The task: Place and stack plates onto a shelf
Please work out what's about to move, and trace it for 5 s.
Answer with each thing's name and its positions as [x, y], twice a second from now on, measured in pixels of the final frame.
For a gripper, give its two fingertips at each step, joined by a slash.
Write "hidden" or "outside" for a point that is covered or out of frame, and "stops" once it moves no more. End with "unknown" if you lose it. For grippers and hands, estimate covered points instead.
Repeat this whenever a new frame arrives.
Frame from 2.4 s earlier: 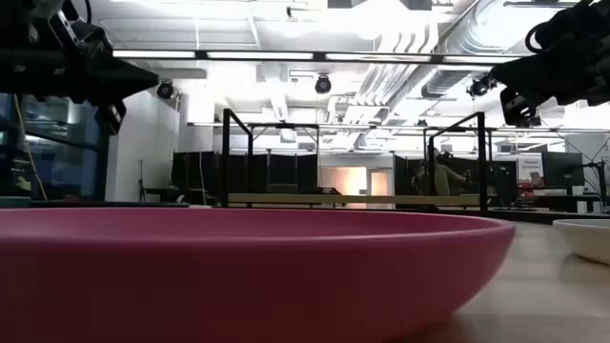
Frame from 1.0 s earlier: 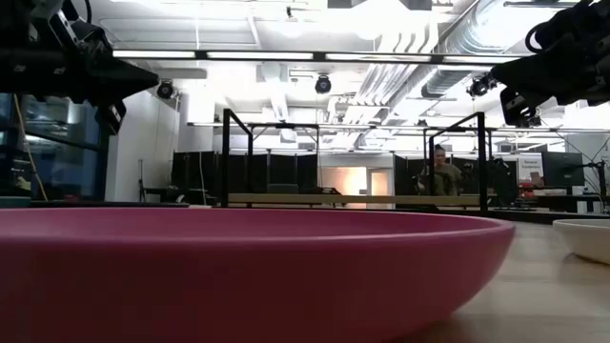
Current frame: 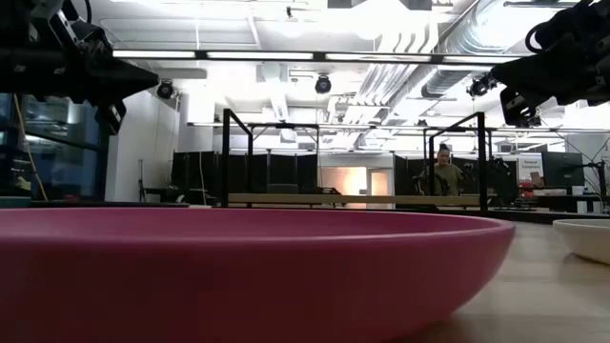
robot's right gripper: [494, 74]/[494, 74] [494, 74]/[494, 74] [490, 41]/[490, 41] outside [423, 143]/[444, 156] [413, 215]/[436, 219] [420, 224]/[442, 226] [417, 223]/[439, 226] [419, 230]/[440, 231] [414, 193]/[414, 193] [434, 168]/[434, 168]

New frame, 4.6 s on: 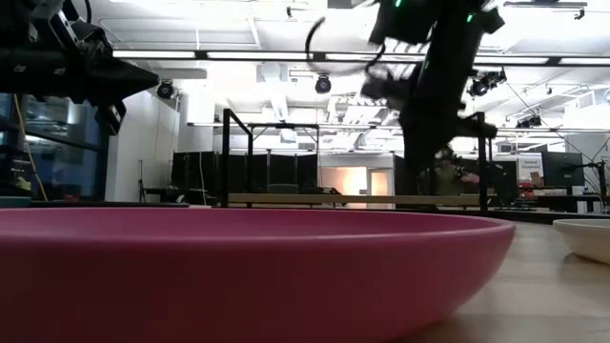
grey-green plate: hidden hidden hidden [372, 215] [390, 173] [400, 177] [399, 183] [397, 190] stops
robot's left gripper: [160, 82]/[160, 82] [160, 82]/[160, 82] [160, 82]/[160, 82] [160, 82]/[160, 82] [160, 82]/[160, 82] [160, 82]/[160, 82] [160, 82]/[160, 82] [160, 82]/[160, 82] [160, 82]/[160, 82] [162, 25]/[161, 21] [112, 82]/[111, 63]
robot's right gripper: [411, 174]/[411, 174] [430, 174]/[432, 175] [409, 206]/[432, 216] [418, 225]/[419, 226] [444, 162]/[444, 162] [448, 185]/[448, 185] [442, 184]/[443, 185] [430, 165]/[449, 178] [443, 79]/[456, 106] [422, 37]/[429, 68] [419, 37]/[426, 68]

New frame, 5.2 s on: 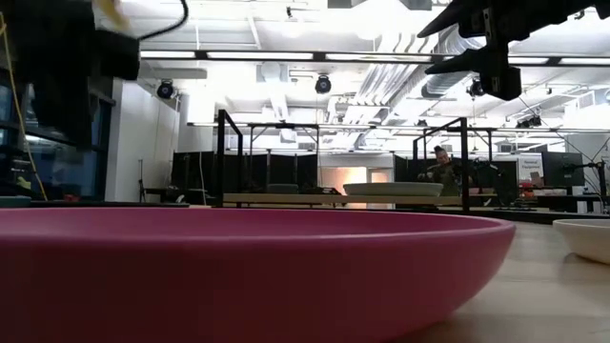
black plate: [109, 213] [108, 213] [103, 211] [125, 175] [242, 40] [260, 93] [279, 146] [289, 181] stops
robot's left gripper: [91, 152]/[92, 143] [103, 188]/[107, 184] [97, 221]/[100, 222] [90, 165]/[90, 165] outside [316, 93]/[316, 93] [300, 163]/[300, 163] [296, 166]/[298, 167] [309, 54]/[312, 44] outside outside
robot's right gripper: [419, 40]/[427, 70] [426, 56]/[434, 84] [429, 60]/[437, 88] [429, 60]/[437, 88] [428, 58]/[436, 86] [424, 46]/[431, 74] [423, 48]/[430, 76] [423, 48]/[430, 76] [416, 31]/[422, 60] [413, 19]/[417, 49] [467, 36]/[469, 60]

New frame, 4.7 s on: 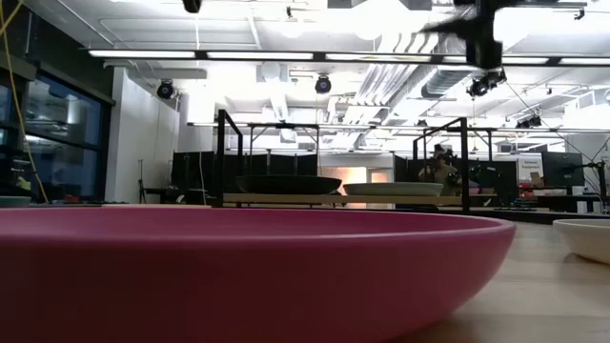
cream plate: [604, 241] [604, 241] [604, 241] [604, 241] [491, 27] [368, 50] [371, 121] [378, 156] [383, 163] [384, 164] [387, 181]
robot's right gripper: outside/[413, 29] [585, 80]/[577, 104] outside outside [518, 94]/[518, 94] [419, 103]/[419, 103] [409, 155]/[409, 155] [420, 168]/[420, 168] [425, 171]/[425, 171] [425, 171]/[425, 171] [421, 168]/[428, 174]

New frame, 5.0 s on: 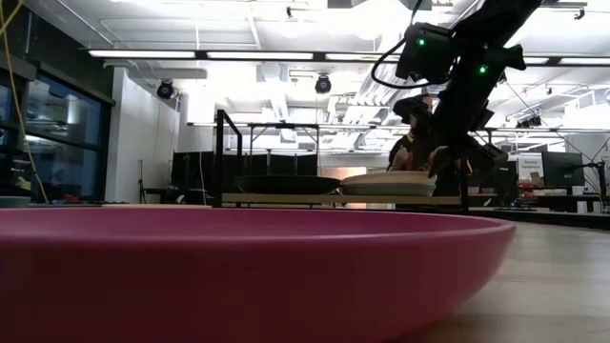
peach plate: [156, 213] [156, 213] [156, 213] [156, 213] [156, 213] [156, 213] [156, 213] [156, 213] [134, 204] [149, 131] [229, 61]
robot's left gripper: outside outside outside outside [137, 103]/[141, 98] [124, 173]/[130, 172] [145, 190]/[151, 191] [142, 207]/[147, 211] [138, 207]/[139, 207] [156, 132]/[157, 132] [237, 30]/[237, 30]
robot's right gripper: [421, 168]/[428, 174] [410, 138]/[422, 146] [363, 58]/[365, 62] [368, 20]/[369, 22] [368, 22]/[369, 24] [370, 26]/[370, 28] [370, 26]/[370, 29] [370, 27]/[370, 29] [370, 27]/[370, 29] [370, 28]/[371, 30] outside

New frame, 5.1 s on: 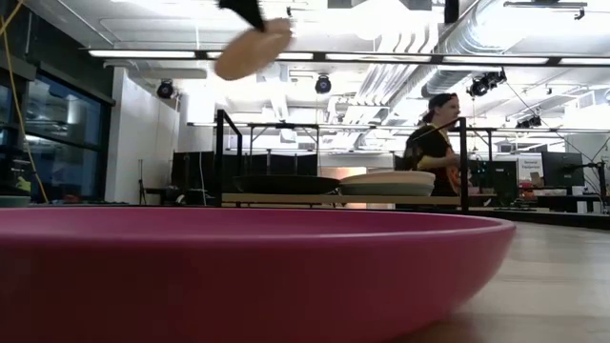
peach plate: [253, 50] [352, 102] [380, 152] [381, 161] [382, 169] [383, 174] stops
robot's left gripper: [261, 32]/[261, 32] [352, 93]/[352, 93] [376, 153]/[376, 153] [378, 160]/[378, 163] [333, 96]/[337, 88] outside outside outside stops
robot's right gripper: outside outside outside outside outside outside outside outside [398, 84]/[410, 124] [386, 183]/[413, 224] [392, 234]/[406, 252]

